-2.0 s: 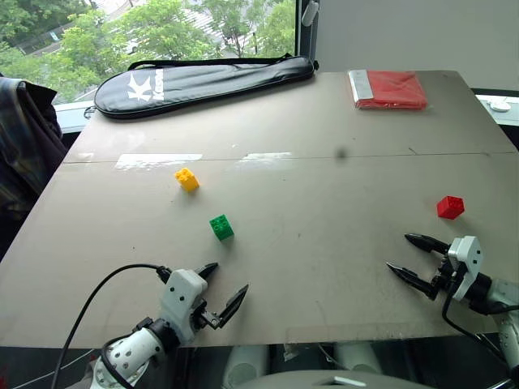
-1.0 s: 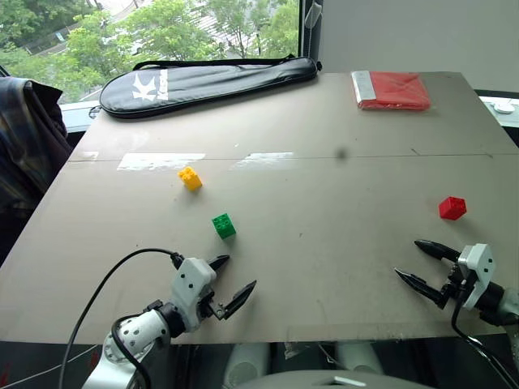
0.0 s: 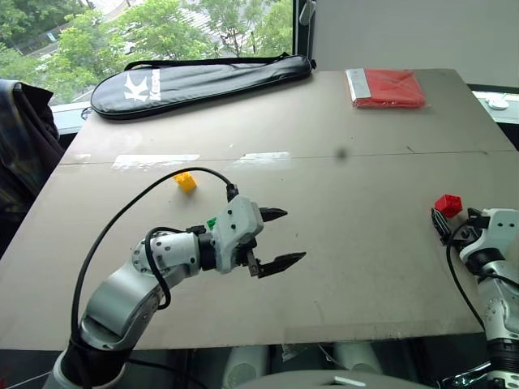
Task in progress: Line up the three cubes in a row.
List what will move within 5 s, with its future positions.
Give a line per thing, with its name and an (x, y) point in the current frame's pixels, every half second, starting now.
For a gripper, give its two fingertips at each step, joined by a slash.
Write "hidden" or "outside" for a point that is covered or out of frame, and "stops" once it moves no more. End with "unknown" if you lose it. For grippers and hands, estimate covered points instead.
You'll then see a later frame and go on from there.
red cube: (451, 207) (434, 206) (372, 216) stops
left gripper: (287, 212)/(307, 253) (288, 211)/(307, 250) (290, 214)/(309, 254) (288, 214)/(306, 254) (285, 213)/(302, 252) (284, 214)/(302, 253) (283, 215)/(301, 253) (284, 216)/(302, 253) (284, 216)/(302, 254) (281, 223)/(299, 259) (237, 218)/(269, 236)
right gripper: (431, 208)/(470, 208) (423, 207)/(445, 206) (361, 218)/(383, 216) (359, 216)/(382, 213) (351, 214)/(386, 211) (353, 215)/(388, 211) (355, 215)/(390, 211) (355, 215)/(390, 211) (355, 216)/(389, 211) (354, 217)/(389, 210) (364, 249)/(391, 224)

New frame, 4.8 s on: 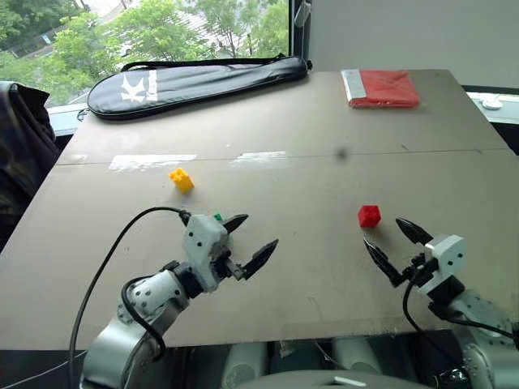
green cube: (215, 226) (218, 225) (220, 223) (219, 221) (235, 222) (305, 222) (331, 217) (337, 215) stops
left gripper: (248, 215)/(278, 239) (220, 223)/(255, 231) (205, 227)/(237, 226) (209, 226)/(231, 226) (226, 226)/(245, 227) (302, 219)/(308, 232) (329, 212)/(332, 227) (322, 208)/(326, 225) (289, 202)/(299, 223) (247, 195)/(267, 216) (206, 186)/(235, 194)
right gripper: (363, 238)/(396, 219) (364, 266)/(384, 233) (362, 284)/(375, 242) (358, 287)/(370, 245) (358, 286)/(371, 245) (368, 281)/(387, 245) (375, 278)/(400, 247) (374, 274)/(399, 244) (365, 267)/(387, 233) (355, 258)/(375, 220) (352, 258)/(371, 220)

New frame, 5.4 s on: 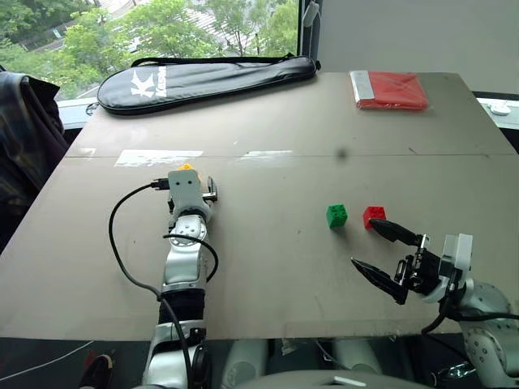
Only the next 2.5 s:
yellow cube: (187, 177) (192, 177) (246, 200) (301, 221) (304, 214) (298, 214)
left gripper: (174, 178)/(210, 176) (181, 175)/(203, 172) (240, 195)/(252, 203) (299, 214)/(303, 231) (302, 204)/(305, 224) (285, 197)/(290, 228)
right gripper: (350, 259)/(368, 220) (350, 259)/(368, 221) (354, 263)/(373, 227) (358, 267)/(378, 231) stops

